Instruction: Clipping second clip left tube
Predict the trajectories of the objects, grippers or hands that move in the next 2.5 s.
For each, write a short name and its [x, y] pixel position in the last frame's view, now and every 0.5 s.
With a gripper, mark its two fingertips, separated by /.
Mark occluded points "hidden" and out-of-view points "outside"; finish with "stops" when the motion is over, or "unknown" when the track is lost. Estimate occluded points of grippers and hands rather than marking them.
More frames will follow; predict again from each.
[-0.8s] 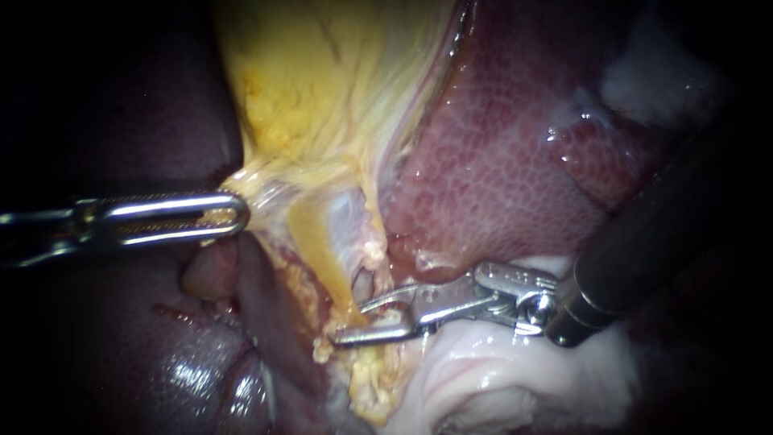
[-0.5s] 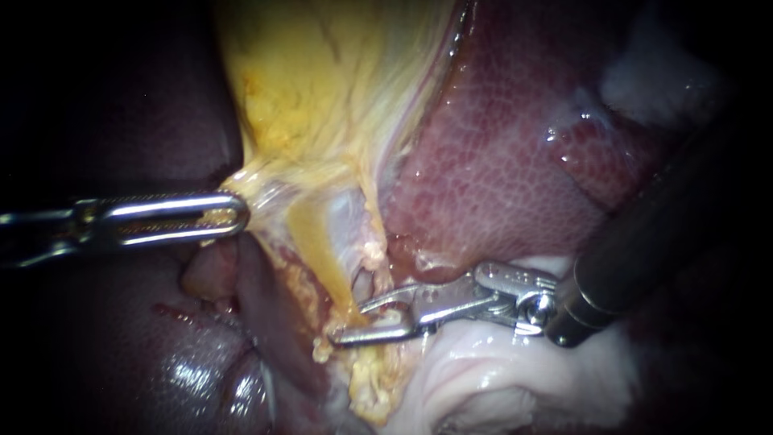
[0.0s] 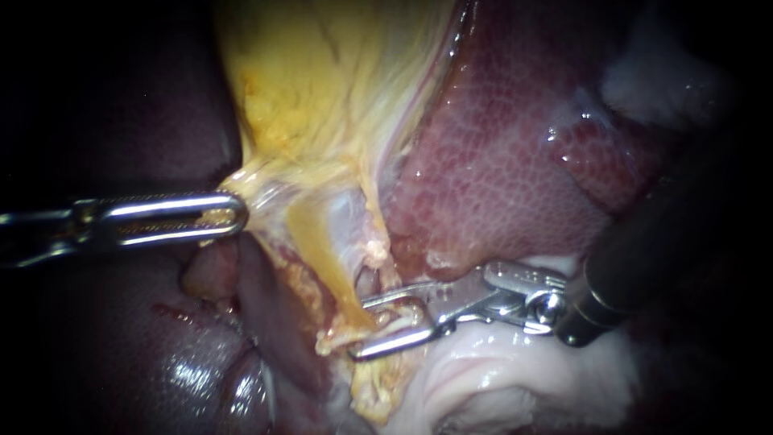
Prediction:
white surgical clip: [374, 325] [373, 313] [366, 330] [357, 343] [342, 352] [329, 358]
right gripper: [353, 355]/[345, 309] [349, 348]/[342, 295] [339, 367]/[335, 307] [331, 384]/[316, 321] [314, 380]/[303, 341] [297, 372]/[294, 359]

